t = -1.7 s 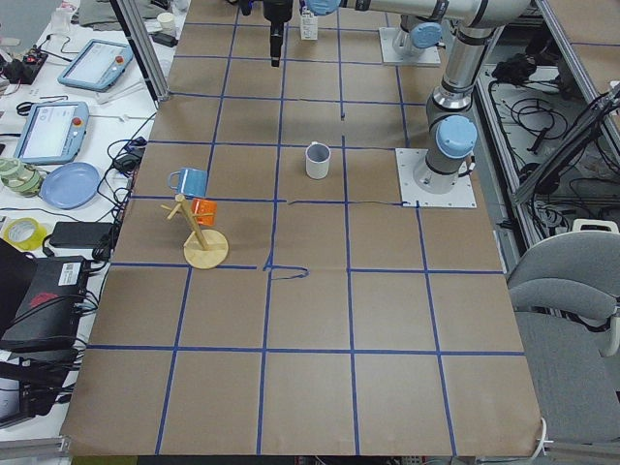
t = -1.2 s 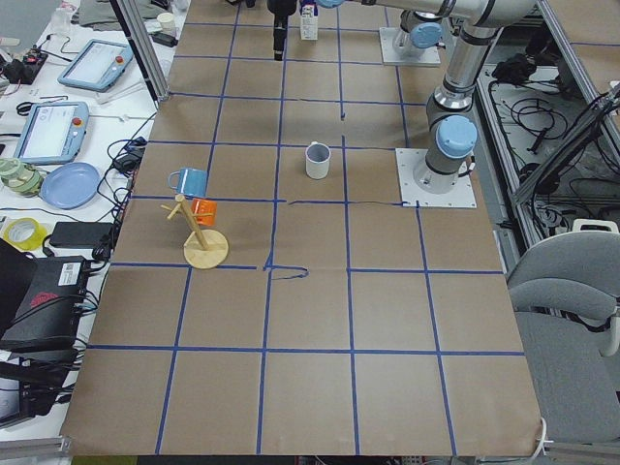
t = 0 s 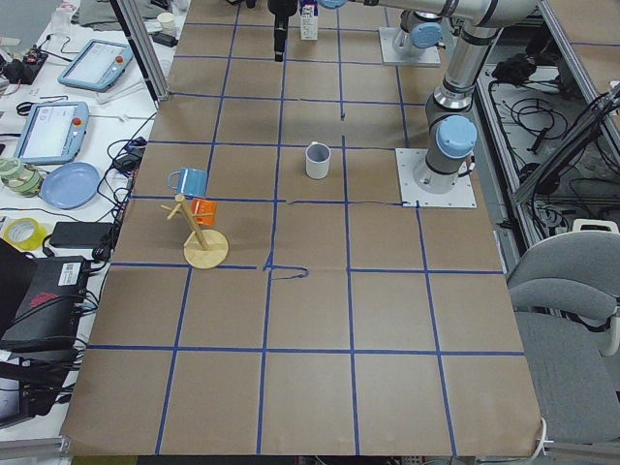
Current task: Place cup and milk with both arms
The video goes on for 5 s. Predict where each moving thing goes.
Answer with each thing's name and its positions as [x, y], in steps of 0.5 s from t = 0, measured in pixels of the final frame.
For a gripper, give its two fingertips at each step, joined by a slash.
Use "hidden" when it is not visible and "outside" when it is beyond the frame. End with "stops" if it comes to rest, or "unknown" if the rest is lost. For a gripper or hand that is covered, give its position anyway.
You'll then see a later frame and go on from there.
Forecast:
white cup: [318, 161] [318, 161] [318, 161] [318, 161] [318, 161] [318, 161] [314, 156] [307, 145] [297, 133] [275, 110] [253, 88]
robot's left gripper: [279, 62]/[281, 44] [279, 62]/[281, 44] [282, 87]/[285, 69] [304, 139]/[305, 118] [317, 160]/[316, 140] [324, 169]/[323, 148] [326, 171]/[324, 156] [320, 163]/[320, 162] [304, 130]/[304, 129] [298, 95]/[297, 94] [263, 87]/[263, 87]

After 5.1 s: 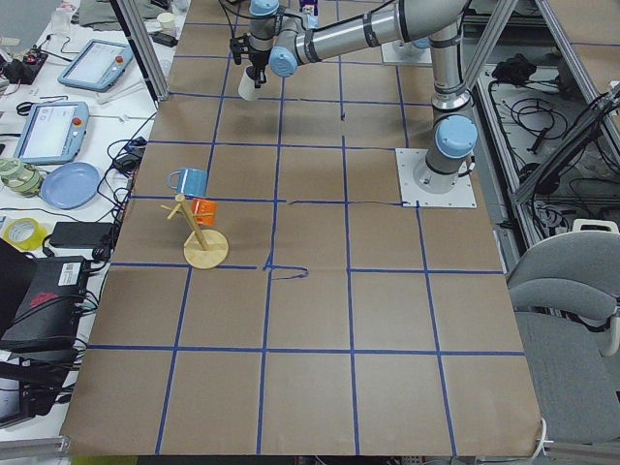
robot's left gripper: [259, 88]/[258, 87] [250, 94]/[250, 93] [253, 92]/[252, 91] [256, 91]/[256, 90] [256, 93]/[254, 83] [248, 90]/[247, 72] [251, 96]/[253, 77] [263, 93]/[266, 73] [273, 93]/[276, 73] [270, 100]/[273, 80] [271, 104]/[273, 84]
robot's right gripper: outside outside outside outside outside outside outside [312, 6]/outside [311, 2]/outside outside outside

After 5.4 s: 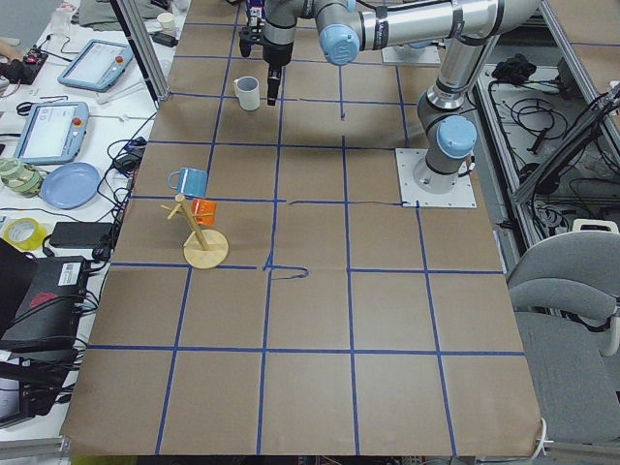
blue and white milk carton: [257, 21] [252, 43] [249, 53] [247, 59] stops
robot's right gripper: outside [252, 24]/[253, 19] [248, 38]/[250, 33] [248, 43]/[249, 38] [244, 40]/[248, 30] outside outside outside stops

